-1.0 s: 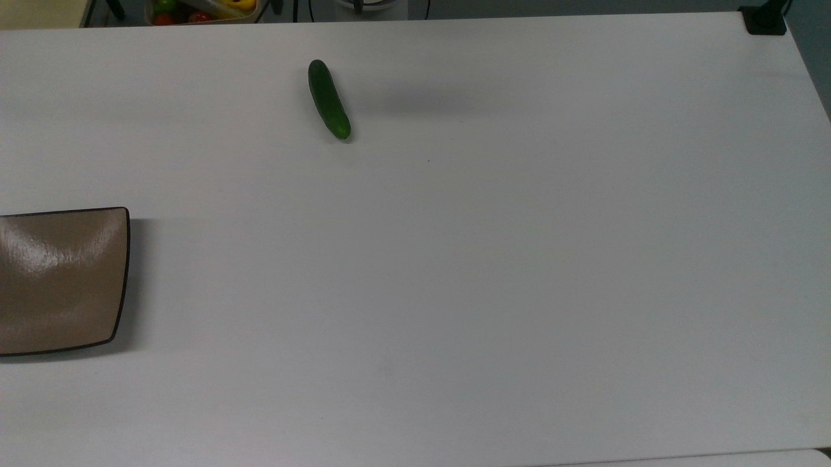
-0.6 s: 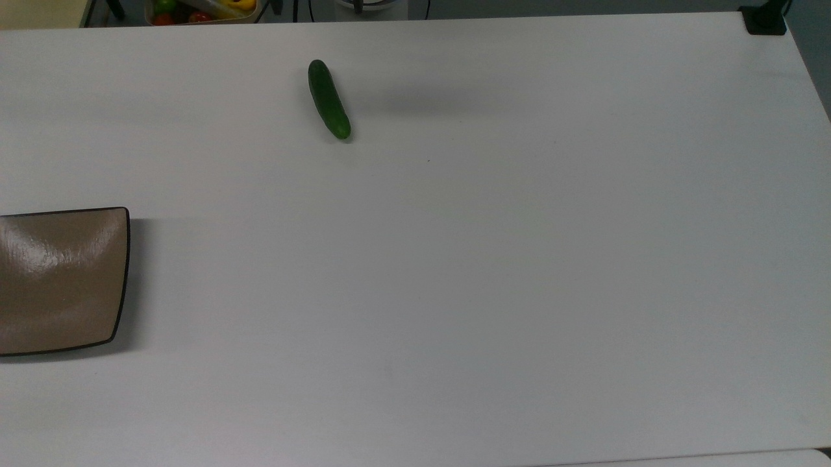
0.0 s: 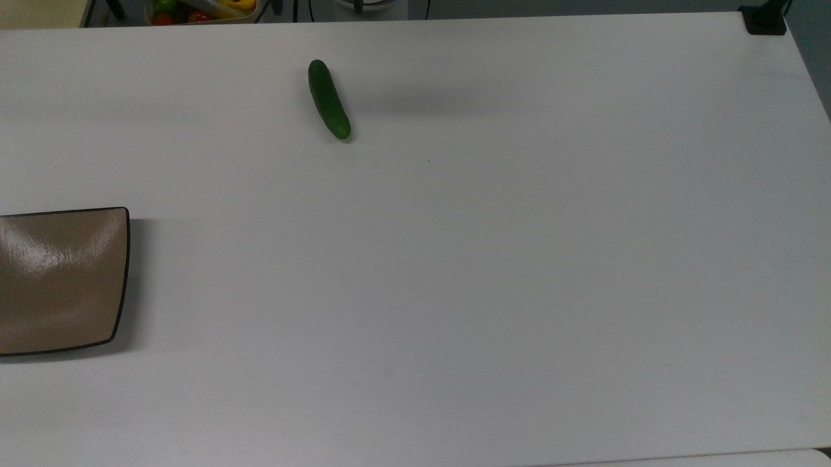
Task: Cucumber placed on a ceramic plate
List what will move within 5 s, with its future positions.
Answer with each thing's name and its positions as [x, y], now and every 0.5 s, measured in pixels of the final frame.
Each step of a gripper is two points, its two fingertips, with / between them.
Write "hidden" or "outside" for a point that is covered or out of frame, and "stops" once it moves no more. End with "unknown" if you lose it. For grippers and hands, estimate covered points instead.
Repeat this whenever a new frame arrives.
green cucumber: [327, 100] [327, 100] [327, 100] [327, 100] [327, 100] [327, 100] [327, 100] [327, 100] [326, 100] [323, 101] [310, 74]
gripper: [282, 6]/[355, 4] [292, 19]/[363, 15] [316, 15]/[381, 2] [328, 22]/[387, 8] [327, 27]/[380, 10] [315, 68]/[365, 51] [297, 96]/[346, 81] [296, 106]/[344, 91] [305, 110]/[341, 99] [312, 109]/[333, 102] [297, 78]/[321, 71]

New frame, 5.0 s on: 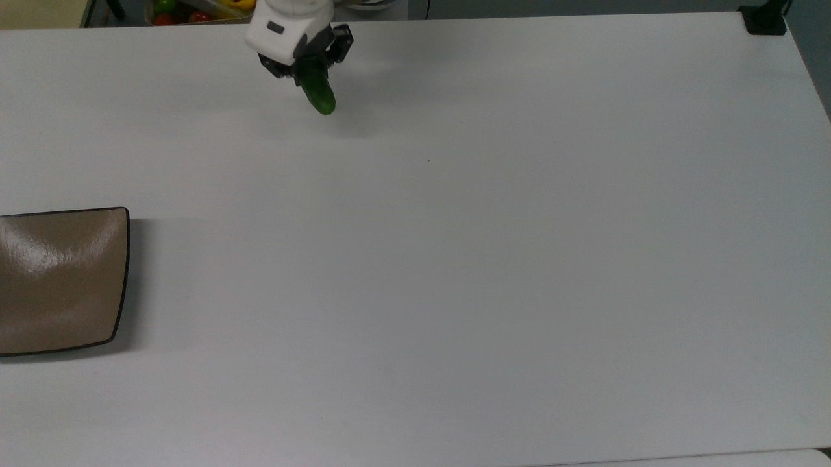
green cucumber: [310, 75] [292, 35] [255, 40] [160, 94] [77, 167] [48, 232] [35, 260] [33, 289] [47, 297] [37, 298] [52, 296]
gripper: [297, 80]/[321, 73] [277, 33]/[305, 26] [242, 36]/[272, 30] [149, 100]/[182, 96] [58, 179]/[93, 182] [34, 246]/[68, 251] [17, 274]/[50, 279] [1, 268]/[63, 280] outside/[37, 260] outside/[65, 164] [145, 22]/[220, 29]

